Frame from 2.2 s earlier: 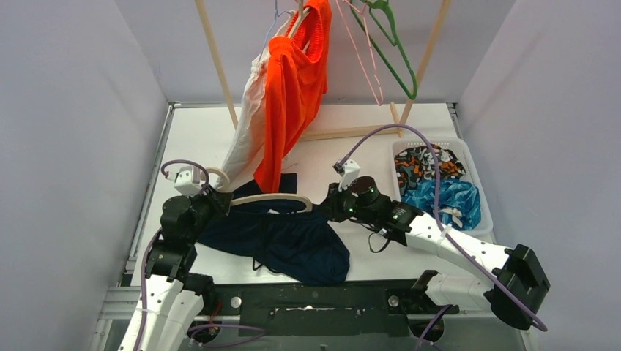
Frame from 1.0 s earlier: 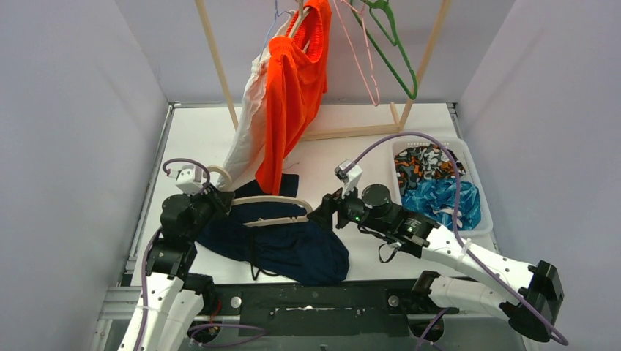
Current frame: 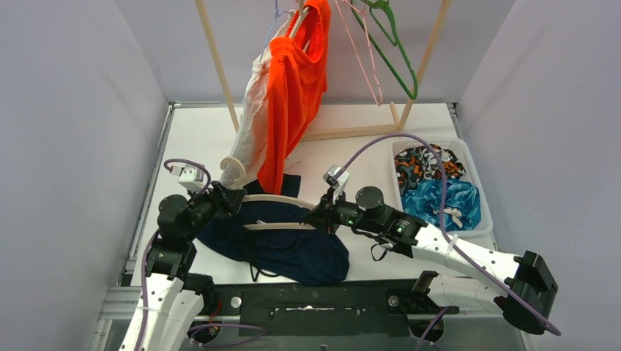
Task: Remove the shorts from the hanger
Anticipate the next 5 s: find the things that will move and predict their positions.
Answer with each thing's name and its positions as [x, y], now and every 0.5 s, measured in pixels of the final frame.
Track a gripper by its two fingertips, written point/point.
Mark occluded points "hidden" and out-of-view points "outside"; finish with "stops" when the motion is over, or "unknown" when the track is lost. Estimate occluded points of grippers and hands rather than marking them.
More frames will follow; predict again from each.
beige wooden hanger: [256, 207] [278, 202] [314, 198] [358, 187] [357, 166] [343, 162] [346, 149] [351, 117] [355, 68] [352, 40] [354, 31]
robot's left gripper: [232, 188]/[244, 189] [230, 190]/[245, 190] [214, 192]/[230, 188] stops
robot's right gripper: [305, 216]/[305, 215] [328, 214]/[329, 214] [364, 219]/[364, 218] [398, 217]/[399, 217] [388, 196]/[389, 196] [366, 198]/[367, 198] [363, 196]/[364, 196] [380, 161]/[381, 161] [373, 113]/[375, 113] [369, 81]/[371, 81] [373, 70]/[375, 70]

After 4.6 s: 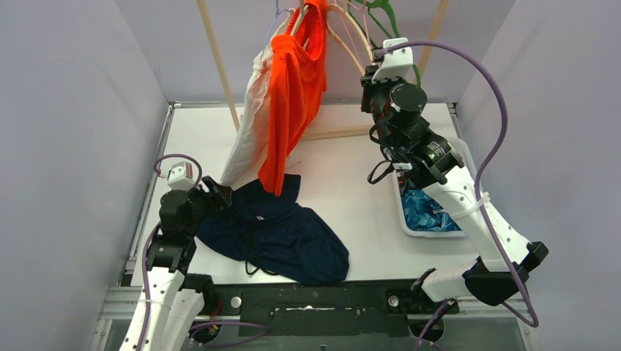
navy shorts: [275, 234] [275, 234] [275, 234] [275, 234] [275, 234] [275, 234] [276, 237] [283, 241] [312, 237] [336, 232] [336, 239]
white shorts: [257, 105] [258, 105] [259, 105] [259, 105] [259, 105] [259, 106] [259, 107] [261, 111] [266, 116] stops
robot's left gripper: [212, 192]/[228, 187] [212, 192]/[228, 187] [212, 192]/[229, 187] [210, 192]/[228, 188] [206, 192]/[225, 188] [190, 198]/[210, 188] [187, 198]/[207, 188] [189, 198]/[208, 188] stops
robot's right gripper: [369, 75]/[370, 75] [376, 65]/[378, 65] [362, 85]/[368, 84] [360, 130]/[382, 125] [301, 218]/[318, 200] [262, 232]/[273, 207] [259, 235]/[267, 214] [279, 228]/[280, 225] [318, 214]/[319, 211] [340, 200]/[343, 198] [327, 234]/[338, 223]

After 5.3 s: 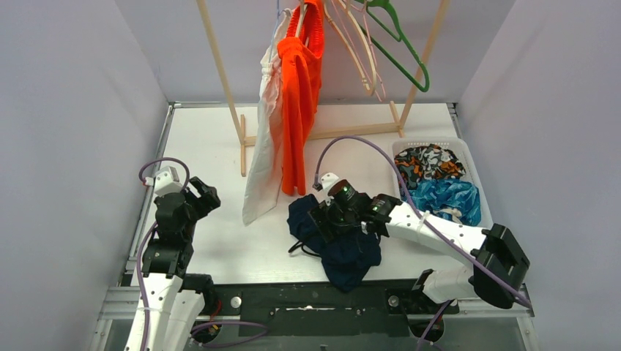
navy shorts: [337, 240] [338, 243] [338, 242] [349, 223] [360, 209] [353, 227] [354, 227] [353, 223] [351, 219] [394, 190] [451, 168]
robot's right gripper: [323, 230]/[344, 213] [325, 244]/[345, 229] [331, 235]/[334, 233] [350, 193]/[354, 192] [352, 211]/[365, 206] [347, 219]/[373, 212] [332, 230]/[356, 216] [338, 234]/[353, 224] [344, 218]/[347, 216] [388, 187]/[393, 187] [457, 155]/[463, 157]

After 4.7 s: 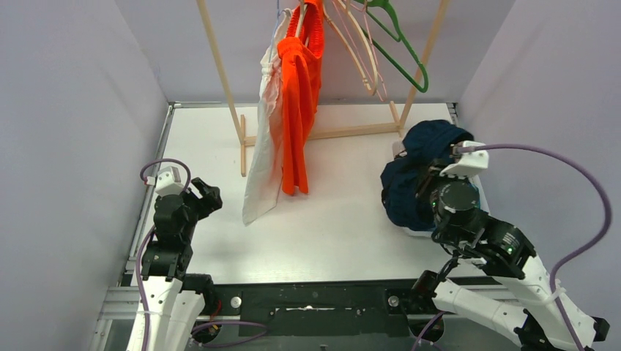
navy shorts: [427, 175] [471, 163] [463, 154] [450, 158] [432, 171] stops
robot's right gripper: [422, 166]/[427, 166] [464, 150]/[470, 152] [464, 144]/[469, 146] [450, 150]/[454, 153] [435, 160]/[439, 161] [408, 178]/[425, 183] [426, 152]/[445, 161] [414, 167]/[416, 168] [436, 147]/[453, 157] [433, 169]/[452, 186] [392, 164]/[407, 174]

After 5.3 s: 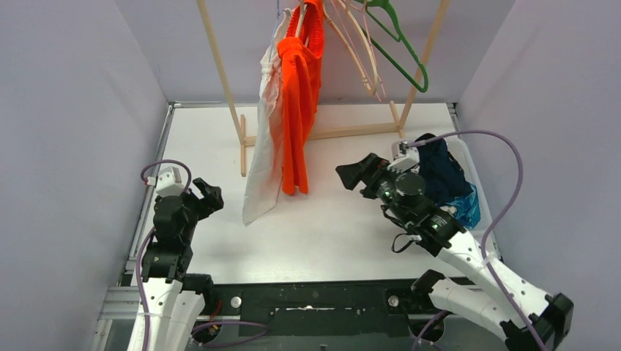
orange shorts: [300, 94] [300, 94] [300, 94] [302, 94] [308, 95] [315, 96] [320, 97] [321, 100] [322, 96] [328, 108] [336, 148]
beige wooden hanger: [302, 25] [302, 25] [302, 25] [303, 25] [308, 25] [313, 24] [316, 24] [315, 28] [318, 28] [325, 46] [334, 98]
white shorts: [269, 118] [269, 118] [269, 118] [270, 118] [274, 117] [276, 116] [277, 116] [278, 122] [278, 125] stops
robot's right gripper: [339, 168]/[359, 174] [297, 141]/[327, 149] [280, 96]/[312, 109] [291, 72]/[324, 76] [301, 74]/[319, 74] [315, 73]/[317, 73] [323, 71]/[325, 71] [324, 79]/[326, 78] [327, 68]/[329, 68] [338, 93]/[340, 92] [356, 143]/[358, 142]

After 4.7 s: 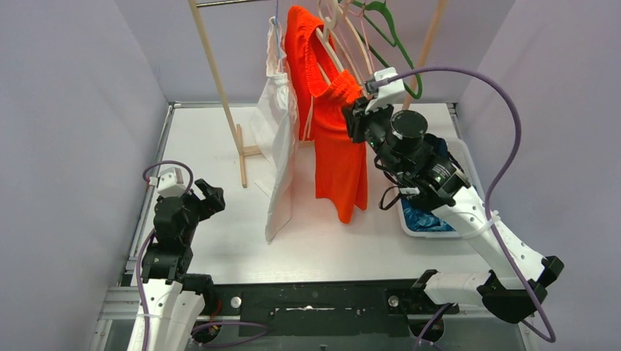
orange shorts: [331, 113] [338, 164] [341, 194] [321, 214] [322, 220] [338, 221] [331, 218] [318, 215] [305, 213] [306, 223] [300, 227]
beige wooden hanger: [328, 54] [337, 118] [335, 165] [304, 195] [311, 196] [326, 192] [321, 185] [313, 177] [303, 170] [287, 193] [269, 203]
white shorts: [278, 127] [278, 127] [278, 128] [272, 137] [267, 134] [273, 134] [273, 127] [271, 118] [270, 109] stops
robot's left gripper: [198, 196]/[220, 188] [198, 196]/[220, 189] [210, 192]/[231, 188] [244, 190]/[254, 195] [241, 188]/[250, 191] [227, 186]/[238, 187] [219, 187]/[231, 186] [204, 187]/[222, 184] [216, 185]/[233, 184] [228, 185]/[244, 188] [243, 188]/[254, 192]
robot's right gripper: [346, 106]/[348, 105] [360, 166]/[362, 166] [356, 203]/[358, 202] [341, 229]/[342, 227] [344, 227]/[346, 225] [365, 230]/[366, 228] [373, 240]/[374, 238] [340, 211]/[341, 210] [332, 197]/[334, 196] [331, 217]/[332, 216] [309, 226]/[310, 224]

